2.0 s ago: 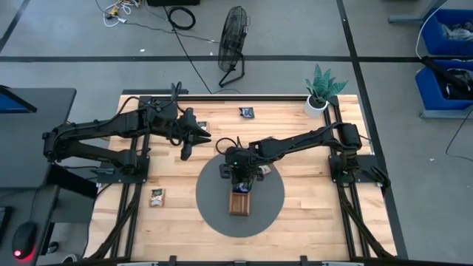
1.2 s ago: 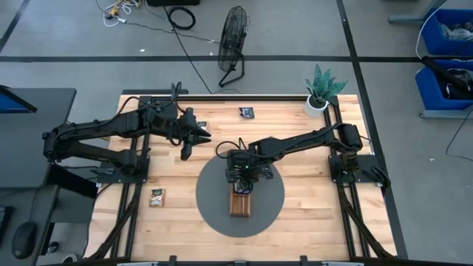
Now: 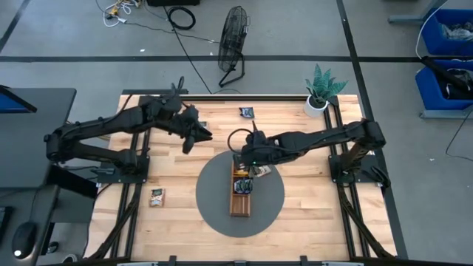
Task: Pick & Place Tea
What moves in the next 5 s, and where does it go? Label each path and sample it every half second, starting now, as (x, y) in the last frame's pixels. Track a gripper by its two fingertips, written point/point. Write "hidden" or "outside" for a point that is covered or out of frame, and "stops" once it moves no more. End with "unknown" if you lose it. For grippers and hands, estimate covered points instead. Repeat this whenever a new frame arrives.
robot's left gripper: (211, 135)/(212, 138) (222, 119)/(224, 121) (222, 103)/(224, 104) (228, 104)/(231, 103) (235, 109)/(239, 106) (237, 109)/(242, 107) (238, 114)/(243, 111) (237, 114)/(243, 112) (245, 103)/(246, 103) (241, 103)/(241, 103) (246, 111)/(246, 111)
robot's right gripper: (244, 158)/(248, 157) (255, 154)/(264, 150) (247, 149)/(254, 142) (266, 141)/(267, 136) (278, 142)/(279, 139) (278, 145)/(279, 142) stops

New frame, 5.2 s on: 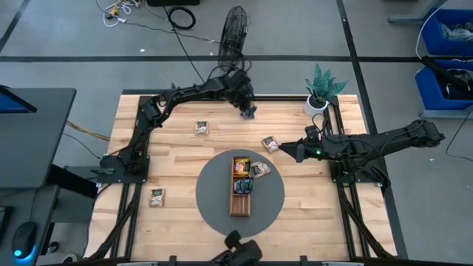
robot's left gripper: (249, 107)/(249, 107) (253, 105)/(253, 105) (250, 91)/(250, 91) (252, 82)/(253, 82) (269, 92)/(269, 92) (274, 104)/(274, 104) (229, 99)/(229, 99) (200, 96)/(201, 97) (187, 89)/(191, 97) (180, 85)/(184, 92) (180, 85)/(184, 92)
robot's right gripper: (279, 146)/(281, 144) (279, 148)/(282, 146) (279, 142)/(282, 140) (273, 134)/(277, 134) (272, 126)/(276, 127) (273, 125)/(277, 125) (266, 126)/(270, 128) (254, 117)/(260, 120) (251, 114)/(257, 118) (252, 115)/(258, 119) (254, 112)/(259, 116)

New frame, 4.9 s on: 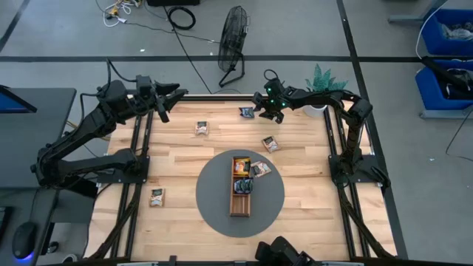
blue tea packet: (247, 112) (247, 112) (247, 112) (247, 112) (247, 112) (251, 115) (259, 120) stops
robot's right gripper: (254, 112)/(259, 116) (252, 112)/(258, 116) (248, 111)/(253, 114) (248, 114)/(251, 116) (250, 114)/(250, 114) (252, 119)/(252, 119) (264, 124)/(264, 124) (266, 120)/(267, 120) (267, 128)/(275, 127) (263, 125)/(272, 126) (266, 124)/(274, 129)

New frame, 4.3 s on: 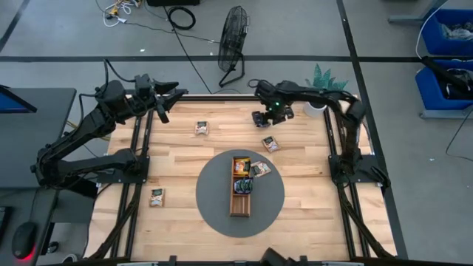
blue tea packet: (262, 122) (262, 122) (261, 121) (261, 121) (260, 121) (260, 120) (259, 119) (256, 120) (249, 117) (246, 122) (244, 125)
robot's left gripper: (179, 83)/(183, 92) (179, 83)/(183, 92) (179, 83)/(183, 92) (179, 84)/(183, 92) (179, 85)/(184, 93) (179, 85)/(184, 93) (187, 94)/(190, 100) (200, 109)/(202, 110) (221, 122)/(223, 122) (237, 127)/(238, 126) (238, 131)/(239, 130)
robot's right gripper: (264, 126)/(273, 125) (264, 125)/(271, 129) (266, 121)/(273, 127) (264, 121)/(269, 126) (268, 123)/(268, 124) (267, 121)/(267, 122) (268, 117)/(268, 117) (264, 121)/(264, 121) (259, 115)/(259, 115) (256, 121)/(256, 121) (252, 122)/(252, 122)

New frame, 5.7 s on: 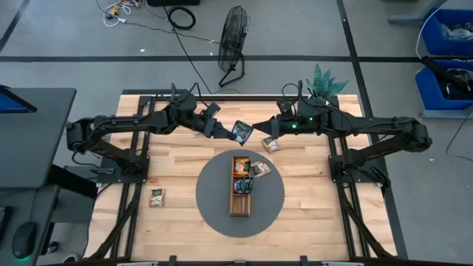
blue tea packet: (242, 132) (238, 141) (236, 148) (235, 149) (237, 147) (247, 140) (252, 139) (249, 151) (245, 166) (241, 182) (240, 184)
robot's left gripper: (236, 137)/(236, 137) (230, 148)/(230, 148) (230, 151)/(230, 151) (229, 152)/(229, 152) (230, 151)/(230, 151) (231, 137)/(231, 138) (213, 114)/(214, 116) (187, 101)/(188, 104) (181, 102)/(182, 104) stops
robot's right gripper: (252, 125)/(252, 125) (255, 137)/(255, 136) (242, 142)/(243, 141) (238, 145)/(239, 143) (240, 147)/(240, 147) (254, 138)/(254, 138) (258, 137)/(258, 137) (248, 160)/(248, 160) (245, 181)/(245, 181) stops

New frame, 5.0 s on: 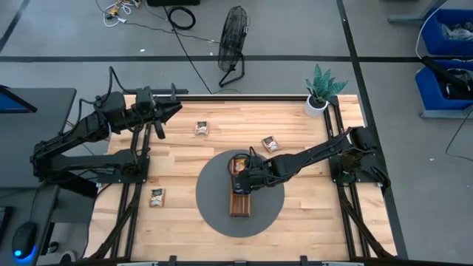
robot's right gripper: (243, 184)/(243, 184) (245, 183)/(245, 183) (246, 179)/(246, 179) (267, 177)/(267, 177) (265, 184)/(265, 184) (251, 185)/(251, 185) (245, 182)/(245, 182) (250, 183)/(250, 183) (247, 184)/(247, 184) (245, 186)/(245, 186) (243, 188)/(243, 188)

